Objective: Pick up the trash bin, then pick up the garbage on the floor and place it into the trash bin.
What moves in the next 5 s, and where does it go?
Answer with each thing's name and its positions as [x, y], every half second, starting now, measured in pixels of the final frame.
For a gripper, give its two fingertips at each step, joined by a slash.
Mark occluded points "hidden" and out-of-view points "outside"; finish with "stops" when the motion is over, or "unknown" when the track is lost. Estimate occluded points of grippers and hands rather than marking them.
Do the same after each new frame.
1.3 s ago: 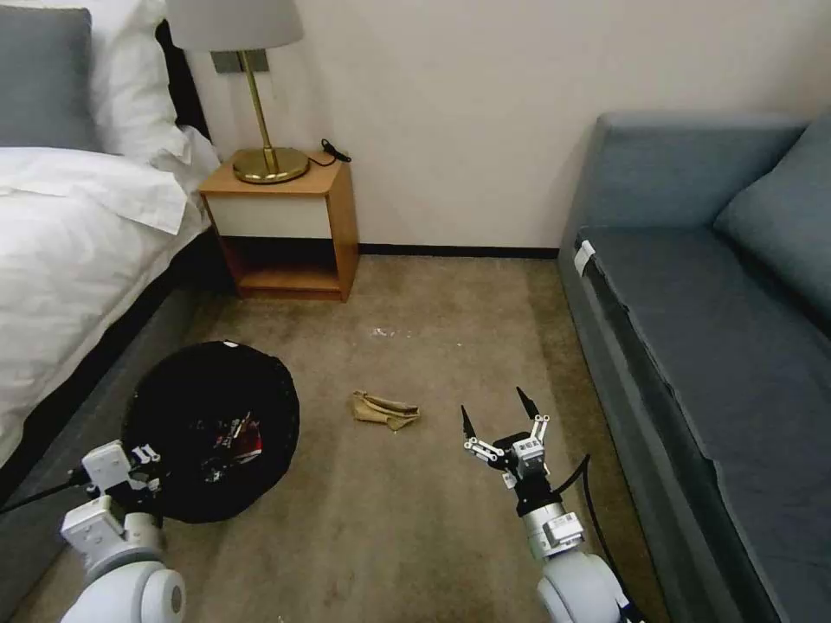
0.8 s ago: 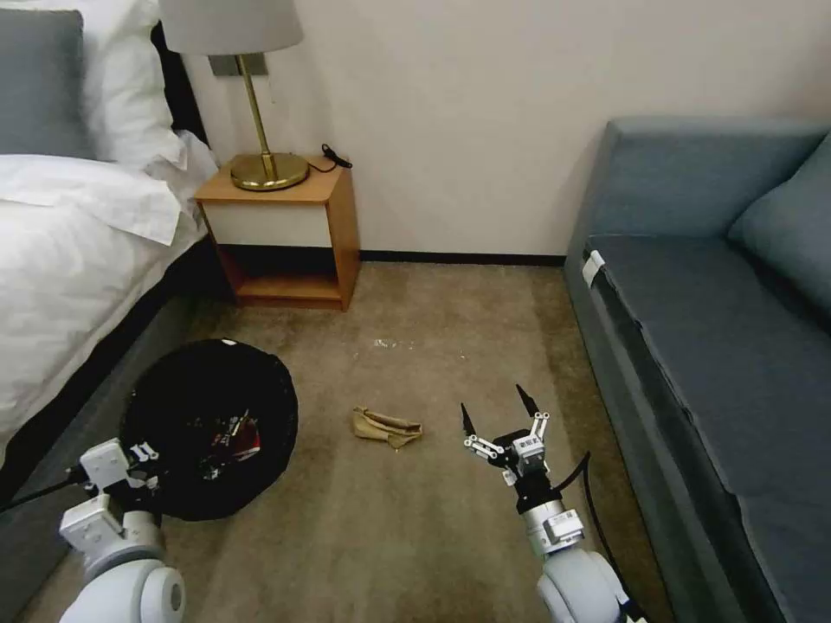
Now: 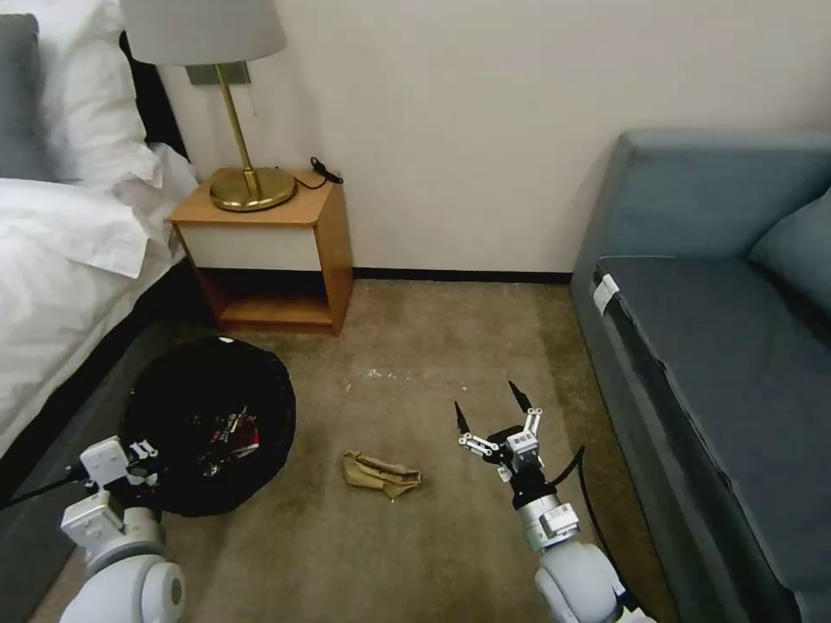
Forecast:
black lined trash bin: [208, 426] [206, 427] [206, 432] [209, 434] [211, 435] [213, 436] [218, 433] [226, 433] [228, 432] [226, 431] [218, 422]
crumpled brown paper: [380, 475] [380, 479] [380, 479] [381, 477] [382, 475] [380, 461] [351, 400] [280, 347] [231, 391] [237, 435] [240, 427]
robot's left gripper: [131, 426]/[133, 425] [129, 428]/[132, 427] [128, 433]/[130, 432] [128, 435]/[130, 434] [131, 438]/[133, 437] [136, 435]/[138, 435] [140, 432]/[142, 431] [154, 432]/[156, 431] [153, 433]/[155, 432] [150, 433]/[152, 432] [140, 434]/[142, 433]
robot's right gripper: [510, 385]/[457, 405] [434, 402]/[402, 442] [397, 453]/[381, 501] [407, 461]/[392, 507] [410, 466]/[402, 492] [407, 472]/[407, 473] [379, 395]/[379, 395] [289, 381]/[289, 381] [260, 422]/[258, 423] [273, 415]/[249, 439] [396, 316]/[349, 353]

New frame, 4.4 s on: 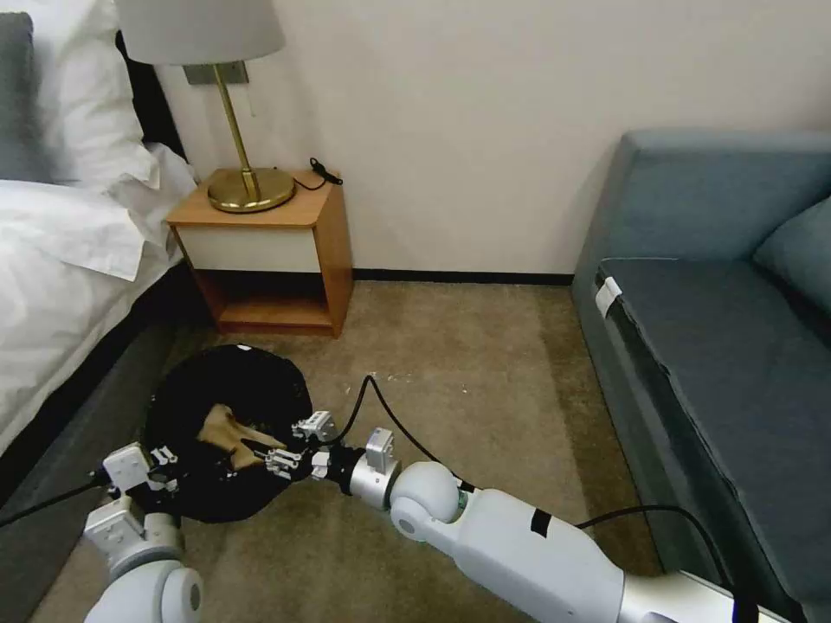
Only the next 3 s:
black lined trash bin: [227, 432] [220, 424] [225, 439] [239, 469] [248, 487] stops
crumpled brown paper: [236, 436] [239, 429] [250, 442] [266, 470] [275, 487] stops
robot's left gripper: [151, 433]/[153, 432] [142, 432]/[144, 431] [165, 477]/[167, 475] [179, 517]/[187, 504] [80, 460]/[136, 420] [224, 387]/[294, 391] [198, 396]/[270, 393]
robot's right gripper: [268, 422]/[247, 442] [356, 331]/[312, 367] [504, 307]/[445, 329] [521, 332]/[459, 351] [537, 369]/[473, 386] [629, 410]/[552, 412] [705, 414]/[620, 402]

